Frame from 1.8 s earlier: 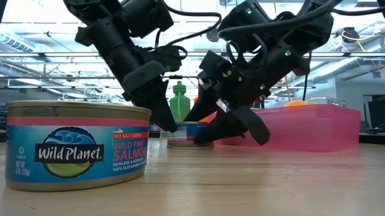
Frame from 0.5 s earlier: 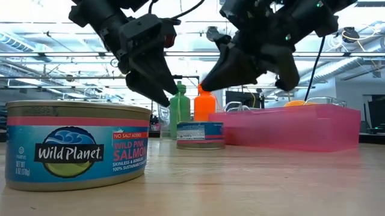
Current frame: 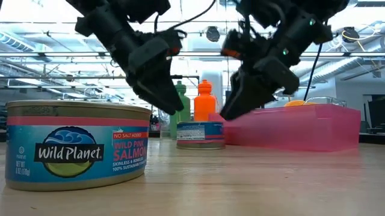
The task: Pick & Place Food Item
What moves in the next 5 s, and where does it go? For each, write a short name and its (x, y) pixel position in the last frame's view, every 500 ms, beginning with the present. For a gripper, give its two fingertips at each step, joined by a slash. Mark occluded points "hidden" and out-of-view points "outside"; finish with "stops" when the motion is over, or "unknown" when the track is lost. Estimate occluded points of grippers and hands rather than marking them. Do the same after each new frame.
blue-labelled food can: (200, 135) (202, 136) (208, 136) (224, 109) (240, 83) (264, 83) (298, 120) (299, 125) (296, 118) (293, 113) (295, 120)
robot's left gripper: (174, 114)/(181, 109) (180, 147)/(186, 153) (191, 145)/(196, 152) (191, 136)/(197, 141) (183, 71)/(191, 55) (184, 78)/(193, 63) (188, 82)/(197, 68) (188, 81)/(198, 67) (188, 81)/(197, 67) (188, 81)/(197, 67) (231, 61)/(242, 37)
robot's right gripper: (221, 126)/(219, 123) (219, 142)/(216, 134) (208, 148)/(206, 141) (211, 149)/(207, 144) (219, 100)/(212, 105) (281, 80)/(275, 82) (302, 122)/(296, 119) (302, 127)/(296, 124) (305, 114)/(293, 118) (293, 111)/(288, 111) (295, 110)/(287, 112)

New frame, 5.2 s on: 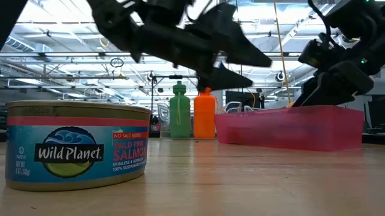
Wild Planet salmon can: (78, 145) (78, 145) (85, 145) (188, 137) (198, 136) (198, 136) (198, 136) (197, 136) (199, 136) (212, 136) (215, 129)
robot's left gripper: (251, 79)/(268, 59) (204, 79)/(202, 53) (138, 124)/(111, 120) (188, 116)/(194, 125) (183, 71)/(191, 62) (151, 119)/(152, 121) (162, 133)/(169, 129) (169, 129)/(178, 126) (173, 126)/(183, 122) (181, 72)/(189, 50) (178, 77)/(186, 57)
robot's right gripper: (294, 118)/(288, 118) (300, 112)/(289, 116) (291, 85)/(278, 95) (287, 72)/(273, 84) (297, 63)/(277, 80) (265, 85)/(247, 95) (226, 136)/(206, 118) (212, 148)/(205, 135) (210, 147)/(210, 147) (213, 131)/(213, 131) (216, 118)/(216, 118)

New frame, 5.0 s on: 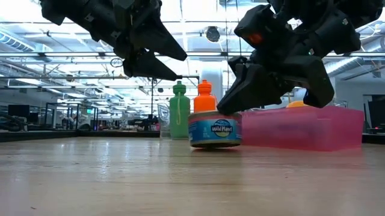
Wild Planet salmon can: (215, 129) (239, 116) (245, 114) (229, 129) (226, 137) (226, 137) (225, 137) (235, 138) (308, 144) (352, 147) (352, 147)
robot's left gripper: (178, 77)/(186, 57) (178, 77)/(186, 57) (178, 77)/(186, 57) (178, 77)/(186, 57) (177, 78)/(183, 53) (180, 113)/(187, 100) (182, 113)/(190, 101) (182, 113)/(190, 101) (184, 111)/(192, 97) (186, 109)/(194, 93) (227, 86)/(240, 60)
robot's right gripper: (216, 118)/(216, 118) (218, 99)/(218, 99) (242, 63)/(242, 63) (225, 106)/(225, 106) (222, 70)/(222, 71) (277, 79)/(225, 99) (246, 141)/(229, 129) (247, 162)/(247, 162) (350, 149)/(349, 149) (256, 117)/(255, 117) outside/(246, 7)

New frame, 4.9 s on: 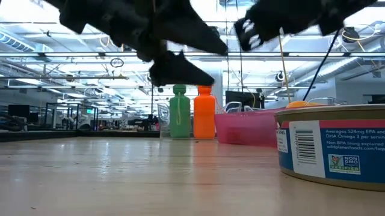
Wild Planet salmon can: (352, 147) (352, 147) (318, 139) (284, 131) (250, 122) (245, 122) (241, 122) (248, 119) (266, 112) (283, 105) (291, 107)
robot's left gripper: (213, 80)/(223, 48) (276, 105)/(295, 94) (198, 149)/(206, 163) (201, 150)/(209, 163) (193, 114)/(200, 114) (220, 107)/(221, 102) (222, 109)/(214, 95) (220, 110)/(222, 101) (214, 92)/(217, 79) (215, 92)/(220, 80) (215, 92)/(220, 80)
robot's right gripper: (251, 20)/(244, 25) outside outside/(258, 4) (284, 54)/(264, 61) (266, 110)/(234, 97) (256, 121)/(223, 107) (261, 135)/(226, 122) (259, 128)/(235, 121) (268, 78)/(254, 70) (294, 112)/(284, 101) (309, 125)/(286, 105)

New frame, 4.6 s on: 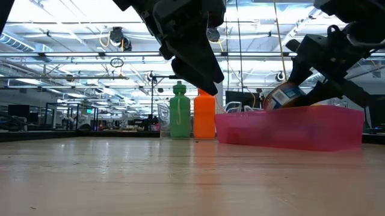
Wild Planet salmon can: (286, 104) (293, 107) (299, 111) (306, 114) (312, 114) stops
robot's left gripper: (215, 92)/(220, 80) (215, 92)/(220, 80) (215, 93)/(220, 80) (190, 55)/(186, 37) (159, 7)/outside (118, 27)/(93, 1) (99, 37)/(77, 15) (101, 57)/(82, 39) stops
robot's right gripper: (294, 113)/(284, 101) (312, 126)/(287, 106) (310, 118)/(285, 99) (304, 59)/(284, 54) (316, 6)/(301, 25) (318, 29)/(304, 45) (322, 41)/(304, 57) (323, 46)/(303, 60) stops

